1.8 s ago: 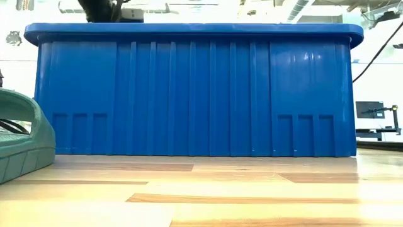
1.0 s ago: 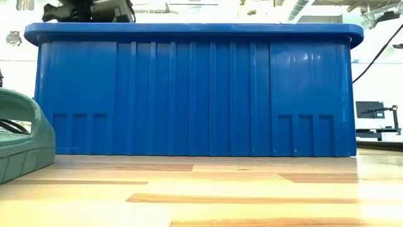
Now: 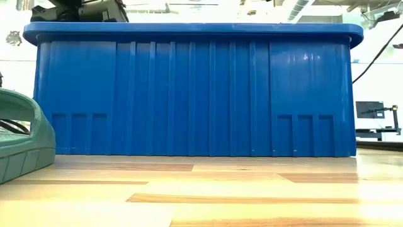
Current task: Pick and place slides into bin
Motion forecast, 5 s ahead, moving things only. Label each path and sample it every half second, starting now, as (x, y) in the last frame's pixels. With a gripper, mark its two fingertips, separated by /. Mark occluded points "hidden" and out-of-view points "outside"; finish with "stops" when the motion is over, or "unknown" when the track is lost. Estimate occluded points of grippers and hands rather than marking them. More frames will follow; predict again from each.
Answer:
left gripper: (83, 104)/(96, 104) (80, 104)/(99, 104) (77, 102)/(105, 102) (78, 91)/(111, 91) (96, 61)/(125, 61) (120, 37)/(144, 37) outside outside outside outside outside

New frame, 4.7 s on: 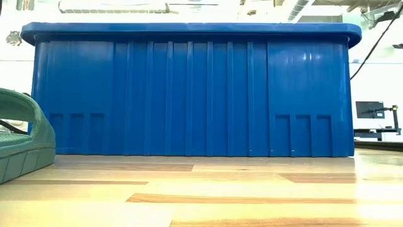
green slide sandal: (23, 137) (23, 137) (23, 137) (23, 137) (23, 137) (23, 137) (25, 137) (27, 136) (37, 122) (66, 58) (112, 17)

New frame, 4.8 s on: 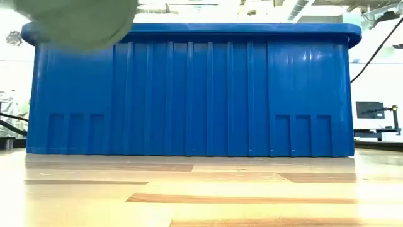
green slide sandal: (83, 20) (155, 13) (187, 13) (170, 19) hidden hidden hidden hidden hidden hidden hidden
left gripper: outside outside outside (164, 48)/(177, 48) (154, 82)/(167, 82) (146, 96)/(158, 96) (144, 99)/(157, 99) (143, 100)/(155, 100) (142, 101)/(154, 101) (139, 101)/(153, 101) (136, 101)/(157, 101)

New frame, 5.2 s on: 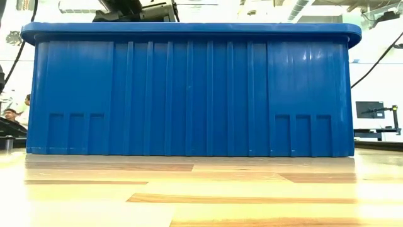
left gripper: (134, 101)/(159, 101) (130, 97)/(159, 97) (126, 93)/(158, 93) (122, 79)/(154, 79) (130, 43)/(154, 43) outside outside outside outside outside outside

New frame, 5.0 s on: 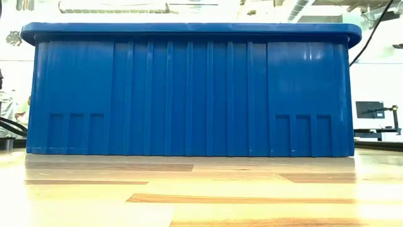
black slide sandal: hidden hidden hidden (392, 150) (365, 148) (336, 148) stops

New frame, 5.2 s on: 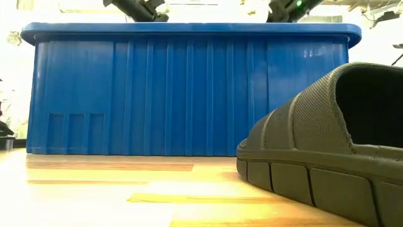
left gripper: (167, 47)/(181, 45) (149, 10)/(163, 9) (132, 3)/(143, 2) (140, 8)/(145, 2) stops
right gripper: (252, 54)/(272, 55) (237, 44)/(259, 47) (223, 85)/(249, 86) (222, 112)/(247, 114) (223, 121)/(245, 123) (227, 122)/(241, 123) (228, 117)/(239, 118) (228, 108)/(239, 109) (232, 94)/(243, 96) (240, 78)/(251, 79) (236, 63)/(247, 64)

